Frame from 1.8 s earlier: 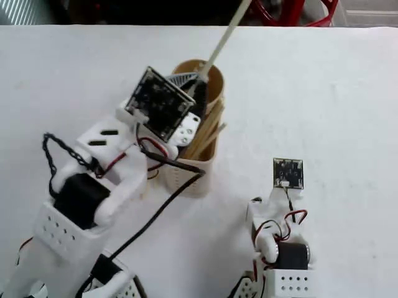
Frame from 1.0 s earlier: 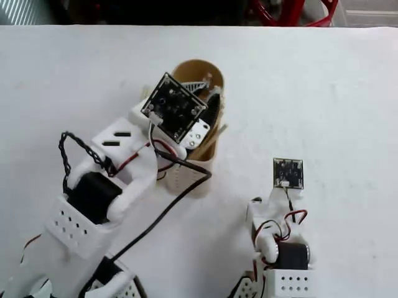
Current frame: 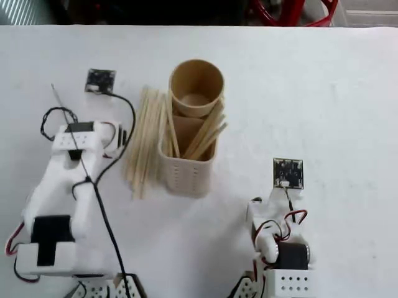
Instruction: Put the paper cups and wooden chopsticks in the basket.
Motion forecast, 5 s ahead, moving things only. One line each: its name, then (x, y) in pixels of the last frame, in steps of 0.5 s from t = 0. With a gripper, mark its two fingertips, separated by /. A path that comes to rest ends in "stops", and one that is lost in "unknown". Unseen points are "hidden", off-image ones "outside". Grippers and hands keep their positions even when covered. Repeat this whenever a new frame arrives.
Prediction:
wooden chopstick: (136, 132) (136, 132) (136, 132) (134, 129) (125, 115) (116, 101) (131, 104) (161, 117) (191, 131) (203, 136) (204, 137)
left gripper: (103, 129)/(116, 130) (112, 132)/(123, 134) (122, 136)/(131, 137) (128, 136)/(136, 138) (121, 123)/(127, 125) (113, 111)/(117, 111) (125, 100)/(131, 101) (152, 92)/(159, 94) (179, 83)/(187, 86) (168, 95)/(177, 99) (131, 122)/(143, 125)

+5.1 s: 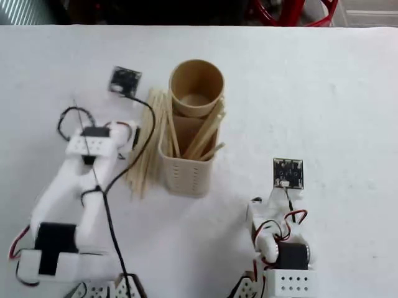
wooden chopstick: (139, 135) (139, 135) (139, 135) (139, 135) (139, 135) (136, 134) (129, 132) (128, 132) (127, 132) (126, 133) (125, 134)
wooden chopstick: (142, 136) (142, 136) (142, 136) (142, 136) (142, 136) (139, 135) (132, 133) (131, 133) (131, 133) (130, 133) (128, 133)
left gripper: (124, 127)/(136, 130) (131, 135)/(142, 138) (130, 135)/(141, 138) (130, 132)/(141, 135) (131, 132)/(142, 134) (132, 135)/(143, 137) (126, 136)/(136, 139) stops

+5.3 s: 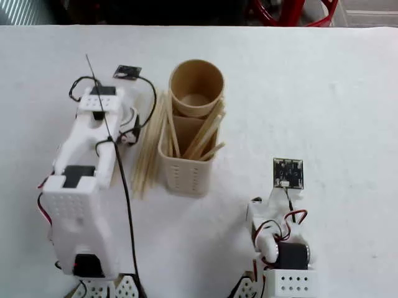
wooden chopstick: (125, 135) (127, 134) (110, 98) (150, 71) (179, 84) (173, 125) stops
wooden chopstick: (127, 133) (126, 133) (122, 132) hidden hidden hidden (121, 132) (121, 132) (122, 132) (123, 132) (110, 129)
left gripper: (123, 137)/(132, 140) (124, 137)/(129, 139) (107, 98)/(112, 100) (147, 71)/(153, 73) (181, 57)/(189, 60) (178, 58)/(190, 62) (70, 88)/(86, 88) (108, 121)/(121, 124) (115, 127)/(127, 130) (119, 130)/(126, 132) (108, 128)/(113, 129)

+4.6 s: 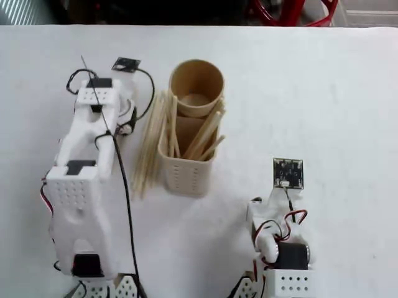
wooden chopstick: (123, 132) (107, 128) (108, 94) (126, 77) (154, 70) (183, 63) (201, 114) (203, 132) stops
left gripper: (120, 130)/(126, 132) (104, 127)/(109, 129) (105, 98)/(110, 99) (122, 82)/(128, 83) (150, 74)/(156, 75) (178, 65)/(185, 67) (187, 63)/(198, 66) (98, 70)/(112, 70) (92, 113)/(106, 113) (101, 123)/(115, 125) (112, 125)/(125, 128)

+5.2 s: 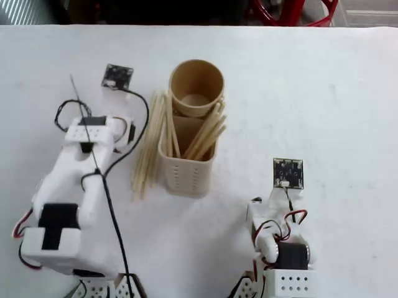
wooden chopstick: (144, 140) (144, 140) (139, 138) (131, 135) (119, 114) (131, 76) (183, 45) (190, 47) (210, 142) stops
left gripper: (118, 127)/(131, 130) (131, 135)/(143, 138) (134, 138)/(142, 140) (128, 136)/(134, 137) (117, 117)/(122, 118) (129, 80)/(134, 81) (180, 45)/(186, 47) (185, 47)/(193, 50) (185, 47)/(196, 53) (86, 94)/(100, 92) (126, 132)/(139, 135)

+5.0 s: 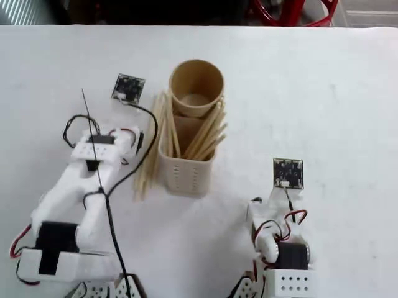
wooden chopstick: (147, 143) (147, 143) (147, 143) (146, 143) (143, 143) (136, 141) (133, 141) (133, 141) (133, 141) (128, 135) (114, 113)
wooden chopstick: (152, 147) (152, 147) (152, 147) (152, 147) (149, 146) (142, 145) stops
wooden chopstick: (157, 140) (157, 140) (157, 140) (157, 140) (154, 141) (148, 142) stops
left gripper: (126, 132)/(139, 135) (134, 135)/(146, 136) (140, 137)/(152, 139) (144, 138)/(155, 141) (144, 139)/(155, 142) (134, 137)/(146, 140) (130, 136)/(142, 138) (130, 134)/(141, 137) (131, 135)/(139, 137) (128, 128)/(133, 130) (114, 103)/(119, 105)

